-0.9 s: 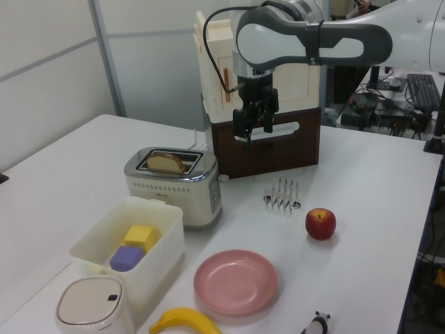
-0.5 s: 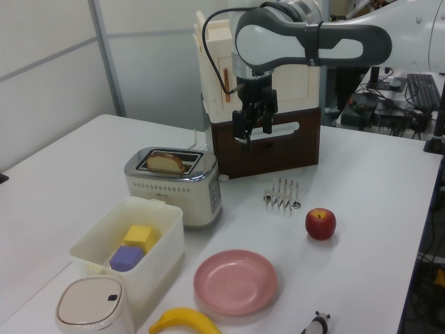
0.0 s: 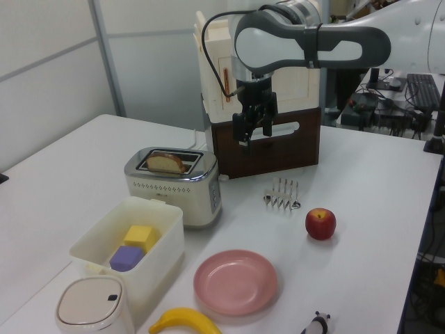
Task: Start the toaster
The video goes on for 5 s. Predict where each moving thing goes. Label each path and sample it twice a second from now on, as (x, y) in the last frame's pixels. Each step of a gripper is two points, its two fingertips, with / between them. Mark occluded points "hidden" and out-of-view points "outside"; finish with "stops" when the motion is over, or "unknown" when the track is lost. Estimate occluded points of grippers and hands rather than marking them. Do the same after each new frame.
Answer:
slice of bread: (165, 167) (165, 167) (165, 167) (165, 167) (165, 167) (165, 167) (166, 167) (167, 175) (169, 177) (166, 171) (165, 166)
toaster lever: (223, 177) (223, 177) (223, 177) (223, 177) (223, 177) (223, 177) (223, 179) (224, 188) (224, 192) (223, 183) (222, 177)
gripper: (267, 136)/(247, 152) (262, 144)/(243, 161) (259, 152)/(240, 170) (256, 148)/(237, 165) (244, 157)/(234, 167) (232, 163)/(232, 163) (227, 175)/(227, 176) (226, 184)/(226, 184) (227, 190)/(226, 190) (227, 170)/(226, 170) (252, 145)/(248, 150)

